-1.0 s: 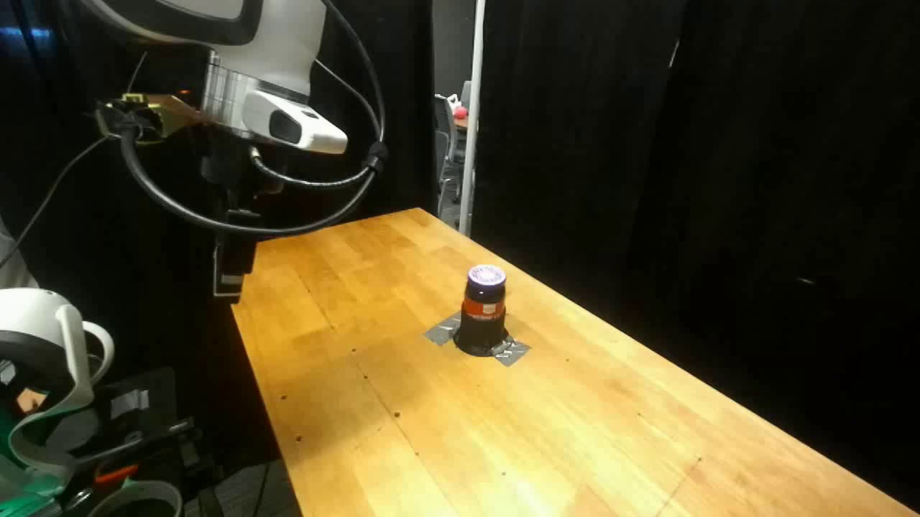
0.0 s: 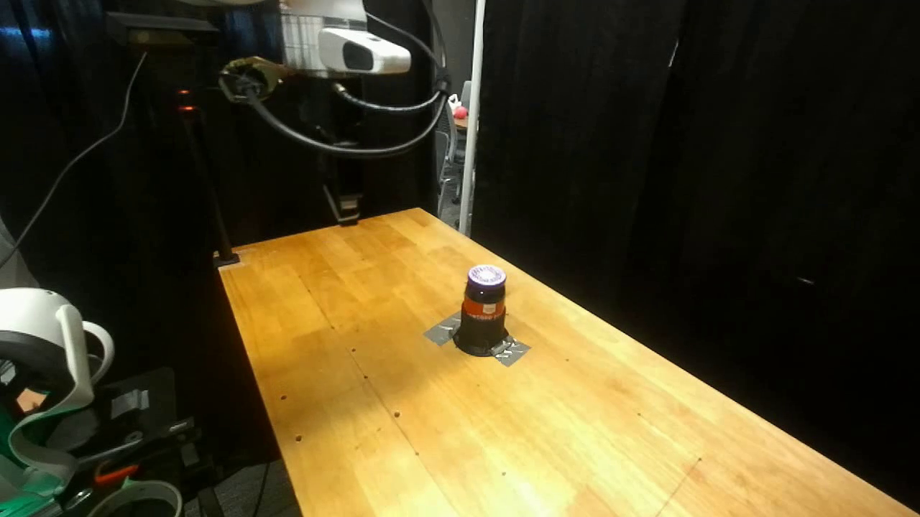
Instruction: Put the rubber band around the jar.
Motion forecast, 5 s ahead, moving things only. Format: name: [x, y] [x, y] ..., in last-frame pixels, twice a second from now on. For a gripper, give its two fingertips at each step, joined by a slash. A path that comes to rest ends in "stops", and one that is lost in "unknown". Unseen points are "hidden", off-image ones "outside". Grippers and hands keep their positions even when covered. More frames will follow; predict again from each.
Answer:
thin rubber band: [341, 211] [442, 181] [499, 220] [502, 264] [496, 279] [498, 285] [491, 286] [484, 287] [464, 299] [449, 300] [444, 293]
gripper: [349, 225]/[335, 201] [462, 193]/[440, 177] [514, 235]/[492, 217] [514, 279]/[494, 258] [504, 294]/[485, 271] [508, 302]/[492, 278] [501, 311]/[487, 284] [486, 311]/[476, 281] [462, 321]/[454, 288] [453, 310]/[448, 292] [458, 295]/[457, 292]

